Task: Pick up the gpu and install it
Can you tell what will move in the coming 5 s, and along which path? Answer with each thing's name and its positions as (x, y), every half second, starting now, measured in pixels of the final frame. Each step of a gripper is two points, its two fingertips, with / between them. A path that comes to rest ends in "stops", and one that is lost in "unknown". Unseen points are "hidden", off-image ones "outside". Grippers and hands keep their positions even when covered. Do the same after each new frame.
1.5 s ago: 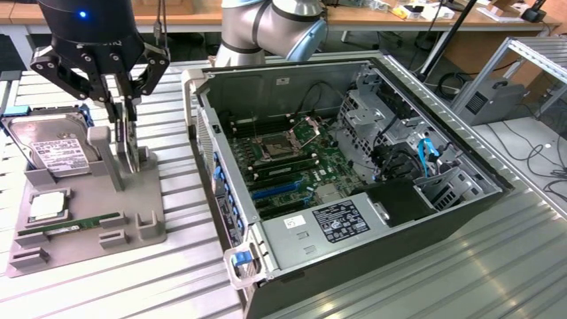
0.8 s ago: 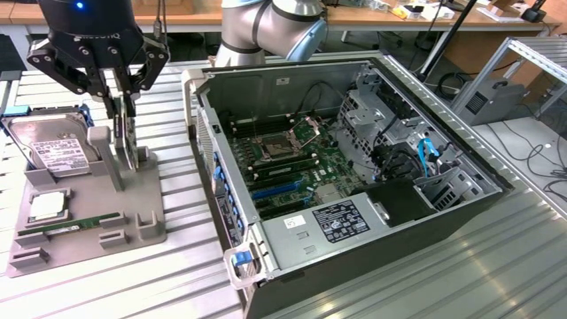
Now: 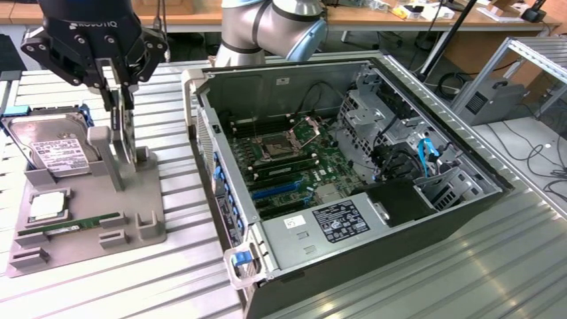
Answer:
graphics card: (122, 124) (121, 121) (120, 118) (119, 116) (118, 113) (117, 109) (116, 105) (115, 102) (113, 98) (112, 93) (111, 89)
gripper: (127, 104)/(113, 105) (126, 100)/(111, 101) (126, 97)/(111, 98) (125, 94)/(110, 95) (124, 91)/(109, 92) (123, 88)/(108, 89) (122, 84)/(106, 85) (121, 79)/(105, 80) (120, 76)/(104, 76) (119, 71)/(102, 72) (117, 66)/(101, 67)

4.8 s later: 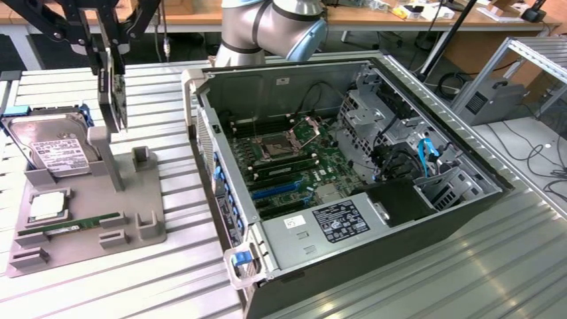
graphics card: (112, 90) (111, 88) (110, 86) (109, 83) (116, 83) (122, 82) (129, 81) (137, 81) (145, 80) (152, 79) (161, 78)
gripper: (118, 68)/(101, 68) (117, 63)/(100, 64) (116, 61)/(99, 61) (116, 61)/(99, 61) (121, 60)/(104, 61) (127, 60)/(110, 61) (137, 60)/(121, 60) (143, 59)/(127, 60) (150, 59)/(134, 59) (158, 59)/(142, 59) (165, 58)/(150, 59)

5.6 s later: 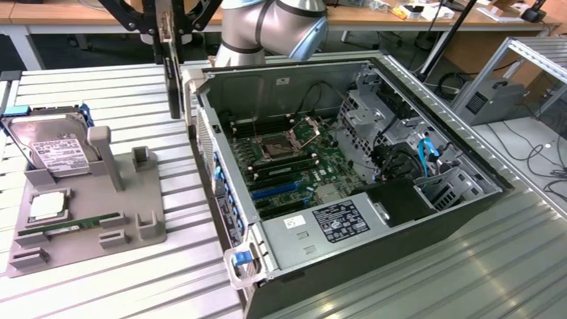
graphics card: (173, 77) (180, 77) (187, 76) (195, 76) (203, 76) (210, 75) (217, 75) (223, 74) (229, 74) (236, 74) (242, 74)
gripper: (177, 58)/(162, 58) (184, 57)/(169, 58) (192, 57)/(177, 57) (198, 57)/(184, 57) (206, 56)/(192, 57) (213, 56)/(199, 56) (218, 56)/(205, 56) (226, 55)/(212, 56) (231, 55)/(218, 56) (237, 55)/(225, 55) (245, 55)/(232, 55)

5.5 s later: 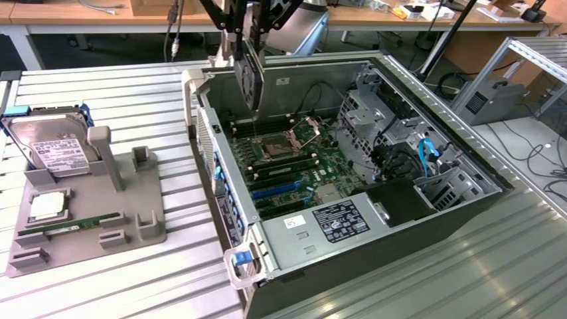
graphics card: (249, 74) (255, 73) (262, 72) (268, 72) (276, 72) (282, 72) (288, 73) (295, 76) (300, 78) (303, 80) (305, 81)
gripper: (251, 55)/(239, 55) (256, 55)/(244, 55) (263, 55)/(251, 55) (270, 55)/(258, 55) (276, 55)/(265, 55) (284, 55)/(273, 55) (288, 58)/(277, 59) (295, 61)/(284, 61) (301, 62)/(290, 62) (305, 64)/(294, 64) (306, 65)/(295, 66)

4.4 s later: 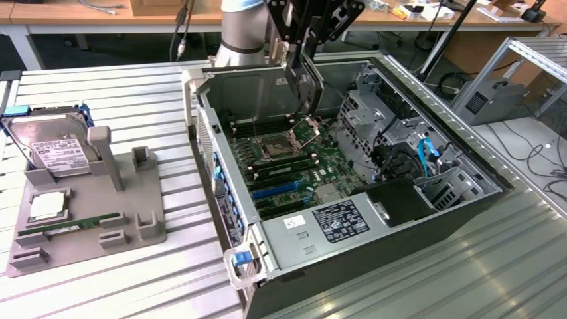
graphics card: (303, 80) (305, 81) (307, 82) (308, 84) (310, 85) (312, 87) (315, 90) (318, 92) (320, 93) stops
gripper: (304, 63)/(294, 64) (306, 65)/(295, 65) (307, 67)/(297, 67) (308, 68)/(298, 68) (311, 70)/(301, 70) (313, 72)/(303, 73) (316, 75)/(306, 76) (319, 77)/(309, 77) (321, 78)/(312, 79) (324, 79)/(315, 80) (327, 80)/(317, 81)

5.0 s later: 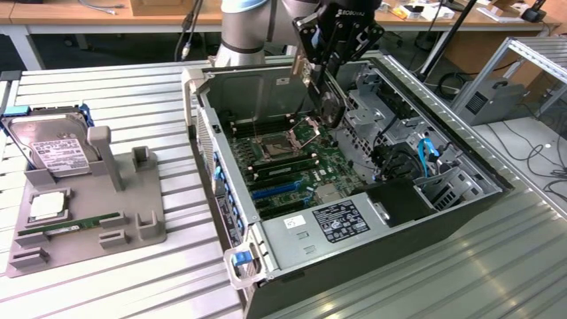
graphics card: (324, 94) (326, 94) (327, 95) (329, 96) (330, 97) (331, 98) (331, 99) (330, 101) (329, 104) (328, 108) (327, 112)
gripper: (327, 80)/(317, 81) (328, 81)/(319, 82) (330, 82)/(320, 83) (332, 83)/(323, 84) (334, 84)/(325, 84) (335, 84)/(326, 85) (335, 86)/(325, 87) (334, 88)/(325, 89) (333, 91)/(324, 91) (332, 94)/(323, 94) (331, 97)/(322, 98)

